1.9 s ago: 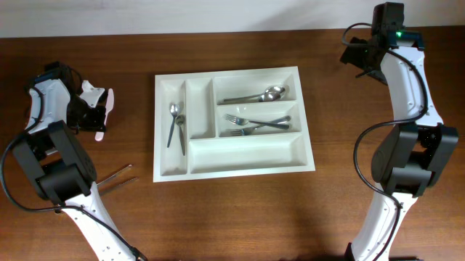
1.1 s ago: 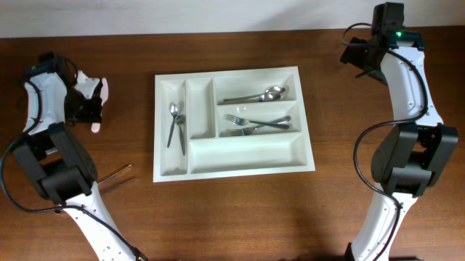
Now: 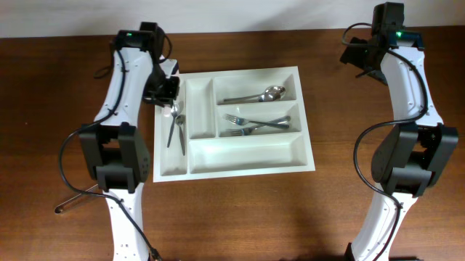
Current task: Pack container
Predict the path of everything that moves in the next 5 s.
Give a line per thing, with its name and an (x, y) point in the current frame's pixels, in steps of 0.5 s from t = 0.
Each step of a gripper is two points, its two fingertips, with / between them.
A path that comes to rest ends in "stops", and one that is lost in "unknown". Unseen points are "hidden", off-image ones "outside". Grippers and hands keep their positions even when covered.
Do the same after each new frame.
pale pink plastic knife: (171, 88) (193, 97) (206, 111) stops
robot's left gripper: (168, 105)/(172, 105) (189, 115)/(193, 115) (203, 115)/(204, 115) (171, 104)/(186, 103) (84, 97)/(102, 97) (74, 108)/(92, 106) (50, 111)/(74, 104) (43, 108)/(86, 90) (36, 84)/(78, 66) (28, 94)/(69, 78) (71, 154)/(107, 141)

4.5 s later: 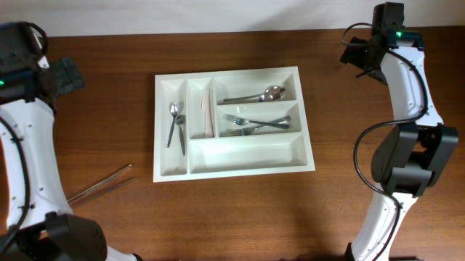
metal tongs: (97, 190) (97, 190) (97, 190) (97, 192) (96, 198) (94, 203) stops
robot's left gripper: (28, 92)/(69, 76) (68, 150)/(105, 137) (88, 177)/(123, 163) (92, 192)/(127, 184) (90, 187)/(122, 181) (101, 182)/(110, 180) (96, 177)/(103, 176) (83, 171)/(98, 169) (81, 171)/(99, 169) (89, 174)/(105, 173) (85, 175)/(100, 174)

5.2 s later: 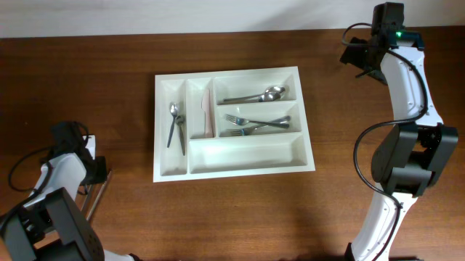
metal tongs: (91, 204) (90, 207) (92, 209) (100, 206) (89, 183) (106, 147) (142, 124) hidden hidden (221, 154) (230, 158)
robot's left gripper: (81, 178)/(96, 177) (91, 176)/(102, 174) (94, 179)/(95, 179) (92, 176)/(92, 176) (79, 151)/(79, 151) (92, 111)/(92, 111) (155, 91)/(155, 91) (222, 81)/(222, 81) (253, 115)/(253, 115) (255, 132)/(255, 132) (258, 134)/(258, 135)

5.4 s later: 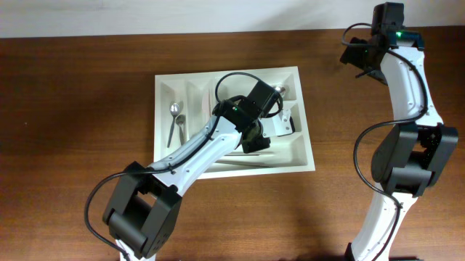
robot's left gripper: (259, 128)/(261, 138) (241, 77)/(258, 99) (143, 25)/(181, 36) (106, 41)/(145, 48) (106, 56)/(145, 64) (88, 51)/(133, 52) (34, 66)/(90, 51) (64, 122)/(111, 111) (74, 152)/(120, 142) (89, 165)/(132, 157) (101, 170)/(142, 165)

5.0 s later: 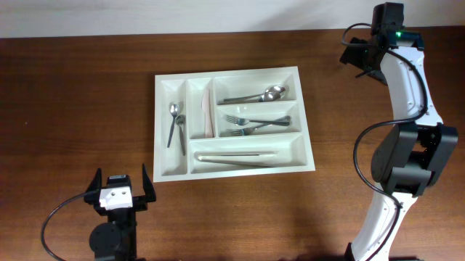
robot's right gripper: (350, 59)/(380, 74) (350, 59)/(380, 74) (350, 59)/(380, 74) (350, 59)/(380, 74) (340, 58)/(375, 72) (377, 69)/(421, 88) (360, 133)/(400, 146) (341, 158)/(377, 166) (335, 162)/(372, 168) stops

